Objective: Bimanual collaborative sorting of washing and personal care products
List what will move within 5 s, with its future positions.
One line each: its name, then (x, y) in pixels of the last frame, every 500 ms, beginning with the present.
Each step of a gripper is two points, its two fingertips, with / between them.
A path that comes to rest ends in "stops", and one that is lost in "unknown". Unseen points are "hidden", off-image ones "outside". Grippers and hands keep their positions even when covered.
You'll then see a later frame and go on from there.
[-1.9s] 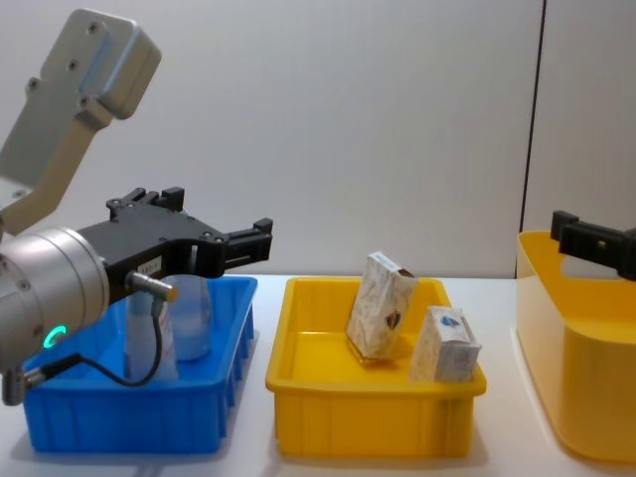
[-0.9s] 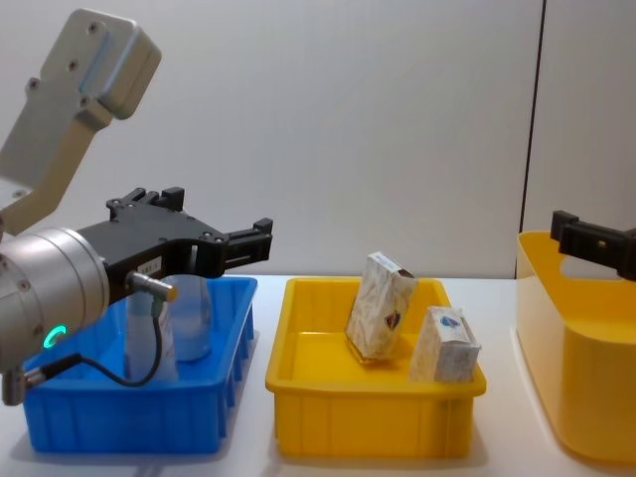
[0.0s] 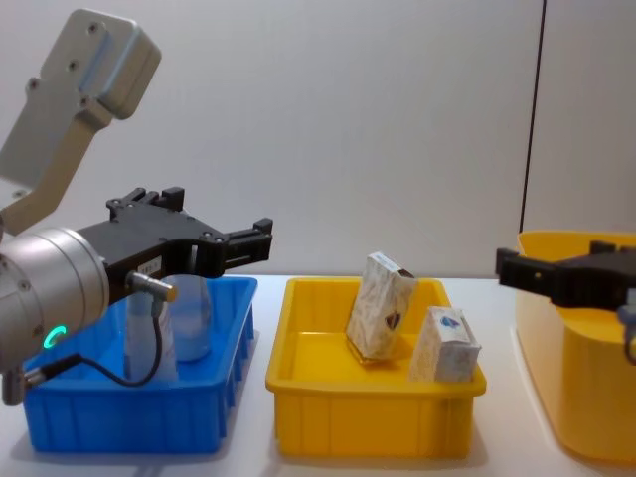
white patterned soap box: (441, 367) (441, 367) (441, 367) (441, 367) (441, 367) (428, 366) (421, 349) (423, 297) (477, 216) (537, 219) (597, 243)
right gripper: (504, 262)/(597, 251) (454, 301)/(546, 290) (423, 323)/(515, 312) (403, 336)/(493, 328) (396, 347)/(474, 340) (409, 349)/(453, 345) (409, 330)/(452, 326) (414, 275)/(457, 273) (468, 196)/(510, 195) (531, 195)/(560, 194) (594, 213)/(608, 212)

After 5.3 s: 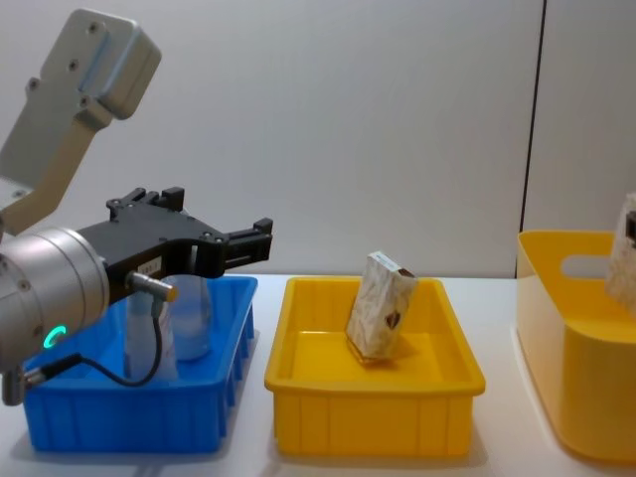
blue and white cleanser tube: (150, 323) (150, 323) (150, 323) (150, 323) (150, 323) (150, 323) (150, 323) (147, 323) (144, 322) (149, 295) (172, 233)
left gripper: (175, 197)/(264, 235) (175, 197)/(264, 235) (173, 196)/(263, 234) (144, 198)/(236, 236) (107, 223)/(201, 258) (111, 245)/(199, 278) (119, 262)/(202, 293) (123, 278)/(188, 302) (126, 295)/(168, 310) (132, 269)/(170, 279) (154, 205)/(192, 213)
right gripper: (631, 225)/(634, 224) (611, 227)/(634, 223) (589, 207)/(634, 202) (576, 189)/(634, 185) (573, 184)/(634, 180) stops

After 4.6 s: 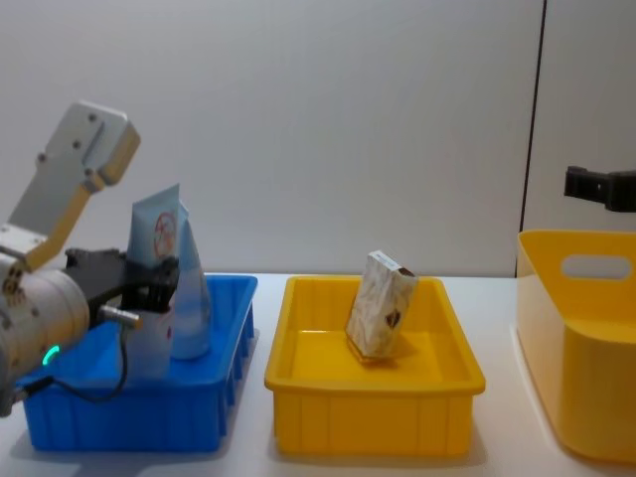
blue and white cleanser tube: (150, 288) (177, 219) (226, 161) (309, 122) (358, 105) (368, 100) (375, 97) stops
left gripper: (133, 261)/(171, 271) (159, 191)/(197, 199) (207, 141)/(246, 146) (289, 101)/(332, 106) (338, 83)/(380, 87) (348, 79)/(391, 82) (356, 77)/(399, 80) stops
right gripper: (571, 181)/(634, 177) (571, 181)/(634, 177) (571, 181)/(634, 177) (571, 181)/(634, 177) (559, 181)/(634, 175) (512, 183)/(591, 169) (462, 188)/(541, 166) (424, 194)/(496, 162) (399, 197)/(467, 156) (377, 198)/(440, 151) (365, 196)/(427, 148)

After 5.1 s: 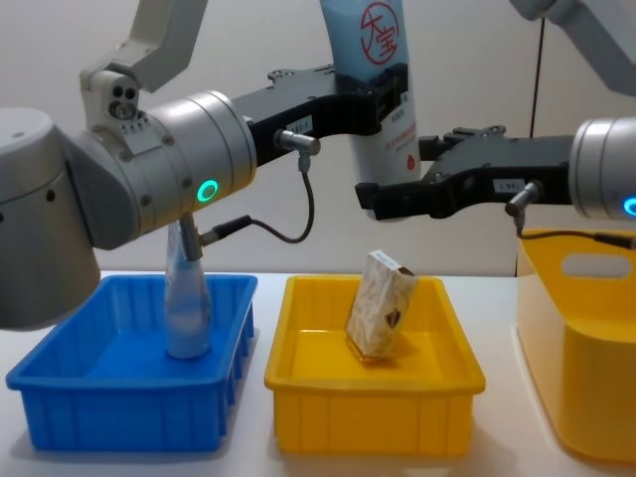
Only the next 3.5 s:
blue and white cleanser tube: (377, 96) (375, 98) (376, 99) (387, 105) (435, 108) (499, 114) (572, 139) (632, 187)
left gripper: (358, 76)/(400, 79) (358, 75)/(402, 79) (348, 70)/(419, 80) (341, 66)/(429, 82) stops
right gripper: (363, 196)/(424, 148) (358, 190)/(406, 155) (354, 185)/(396, 157) (379, 173)/(378, 159) (431, 163)/(417, 155) (494, 161)/(479, 157) (565, 180)/(553, 175) (622, 213)/(618, 207)

